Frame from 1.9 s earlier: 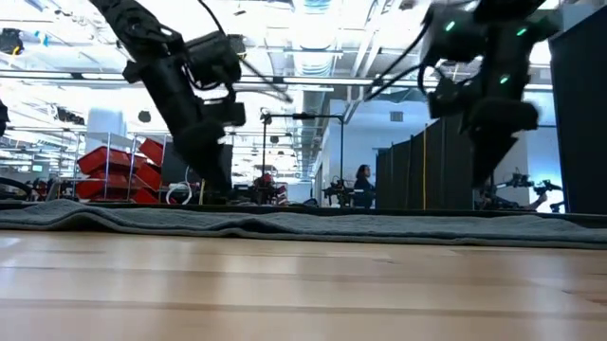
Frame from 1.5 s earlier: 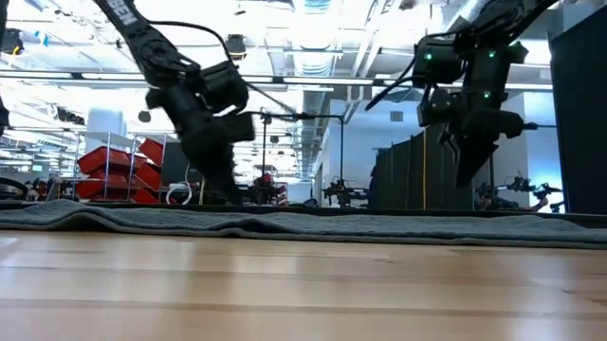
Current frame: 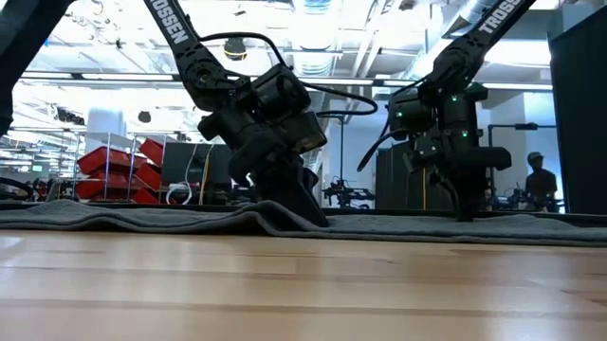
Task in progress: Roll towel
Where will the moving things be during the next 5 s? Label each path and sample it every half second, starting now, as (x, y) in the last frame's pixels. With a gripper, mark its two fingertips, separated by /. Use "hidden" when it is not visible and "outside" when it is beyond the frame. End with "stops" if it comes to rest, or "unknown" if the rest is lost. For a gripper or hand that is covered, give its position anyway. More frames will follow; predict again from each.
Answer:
left gripper: (322, 227)/(329, 225) (319, 223)/(323, 221) (349, 180)/(354, 176) (357, 212)/(362, 209) (356, 224)/(362, 221) (353, 215)/(358, 213) (359, 191)/(363, 187) (355, 224)/(360, 223) stops
right gripper: (467, 223)/(461, 220) (450, 197)/(446, 195) (446, 189)/(442, 188) (447, 186)/(443, 184) (450, 185)/(446, 183) (450, 184)/(446, 182) (439, 182)/(436, 180) (446, 198)/(442, 196) (471, 205)/(464, 202) (496, 212)/(486, 209) (522, 219)/(508, 215)

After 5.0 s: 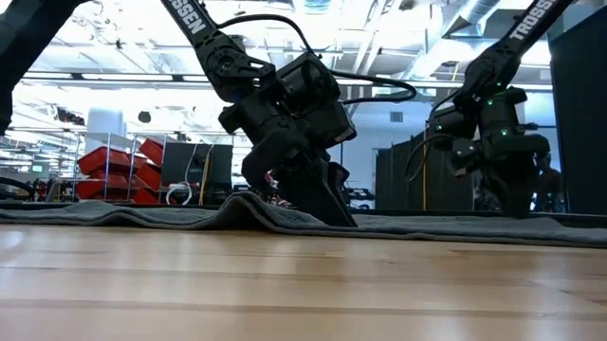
left gripper: (351, 227)/(358, 226) (355, 227)/(361, 225) (366, 224)/(372, 221) (379, 223)/(385, 220) (388, 221)/(394, 218) (379, 220)/(385, 217) (373, 220)/(379, 218) stops
right gripper: (522, 219)/(508, 215) (515, 224)/(506, 222) (496, 220)/(491, 218) (465, 191)/(461, 189) (463, 178)/(459, 175) (477, 177)/(473, 174) (486, 180)/(481, 177) (484, 180)/(479, 177) (481, 178)/(476, 175) (472, 168)/(468, 165) (464, 159)/(461, 156)

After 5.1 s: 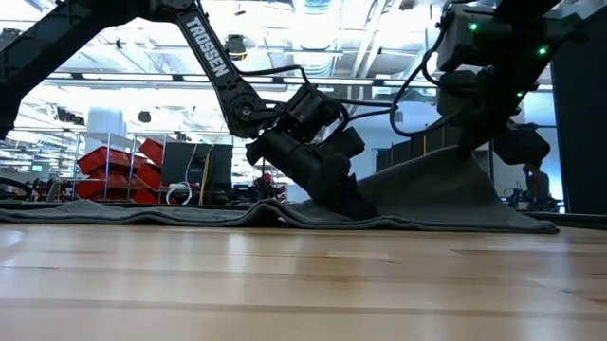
left gripper: (374, 220)/(379, 217) (398, 177)/(403, 173) (444, 169)/(448, 164) (467, 172)/(471, 164) (465, 182)/(469, 168) (466, 181)/(469, 168) (468, 178)/(471, 166) (468, 178)/(472, 169) (468, 190)/(475, 182) (453, 193)/(460, 186) (402, 196)/(408, 191)
right gripper: (463, 157)/(459, 154) (458, 163)/(454, 160) (459, 164)/(455, 161) (461, 162)/(458, 159) (454, 151)/(451, 148) (451, 147)/(448, 145) (450, 146)/(446, 143) (451, 145)/(447, 142) (446, 147)/(443, 144) (454, 157)/(450, 154) (481, 170)/(476, 167)

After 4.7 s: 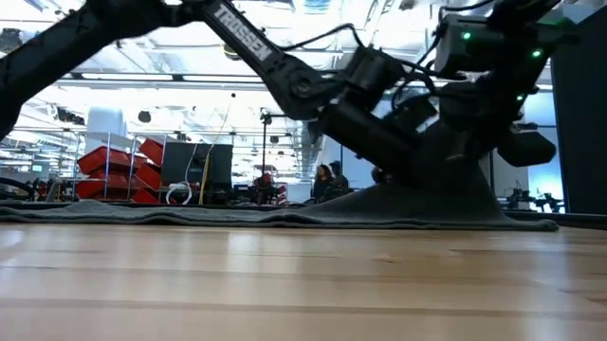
grey towel: (309, 211) (309, 209) (311, 209) (314, 210) (318, 212) (322, 213) (324, 214) stops
left gripper: (442, 189)/(450, 184) (375, 200)/(380, 196) (334, 222)/(341, 219) (330, 222)/(338, 219) (329, 222)/(337, 219) (329, 222)/(336, 219) (328, 222)/(335, 219) (327, 222)/(335, 219) (327, 222)/(335, 219) (306, 218)/(313, 215) (254, 199)/(259, 197)
right gripper: (462, 163)/(457, 160) (493, 174)/(488, 171) (503, 176)/(497, 173) (538, 195)/(532, 192) (567, 218)/(561, 215) (581, 225)/(573, 221) (587, 220)/(577, 216) (586, 215)/(568, 213) (580, 210)/(550, 212) (588, 228)/(570, 222) (582, 221)/(565, 215)

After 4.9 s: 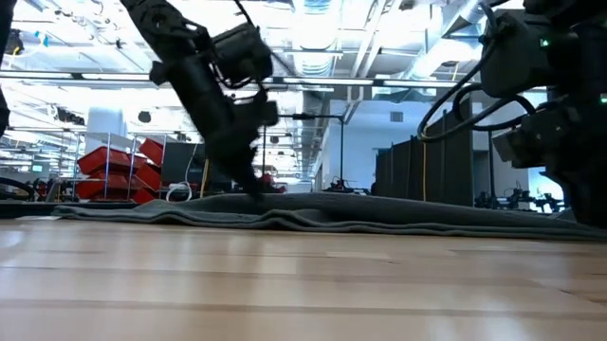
left gripper: (258, 201)/(263, 198) (237, 194)/(242, 191) (217, 186)/(221, 183) (205, 199)/(211, 196) (195, 216)/(204, 213) (193, 217)/(201, 214) (200, 219)/(210, 216) (202, 219)/(211, 217) (206, 218)/(214, 215) (199, 216)/(207, 213) (162, 213)/(169, 210)
right gripper: (601, 228)/(583, 223) (504, 190)/(492, 186) (407, 151)/(401, 149) (333, 167)/(324, 165) (265, 198)/(251, 193) (272, 199)/(261, 195) (284, 202)/(279, 199) (285, 208)/(279, 206) (283, 204)/(278, 202) (280, 200)/(276, 198) (269, 195)/(264, 193)

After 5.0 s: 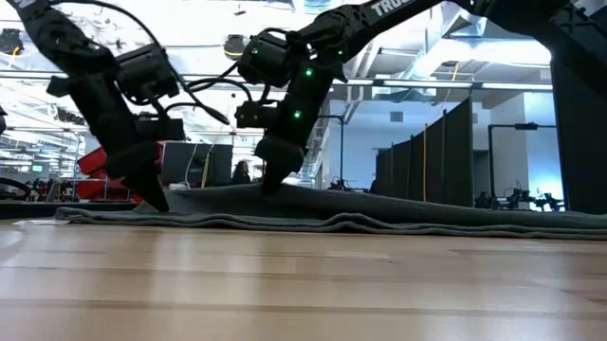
left gripper: (162, 213)/(169, 210) (159, 216)/(168, 213) (155, 216)/(163, 213) (148, 193)/(155, 190) (135, 199)/(144, 197) (123, 216)/(133, 215) (123, 215)/(133, 214) (125, 215)/(135, 214) (128, 215)/(139, 213) (129, 215)/(139, 213) (137, 215)/(147, 213)
right gripper: (269, 195)/(264, 193) (267, 195)/(261, 193) (258, 193)/(252, 191) (261, 194)/(255, 192) (260, 194)/(254, 192) (256, 193)/(251, 191) (249, 191)/(244, 189) (240, 192)/(234, 190) (236, 214)/(230, 210) (225, 210)/(218, 207) (213, 204)/(198, 197)

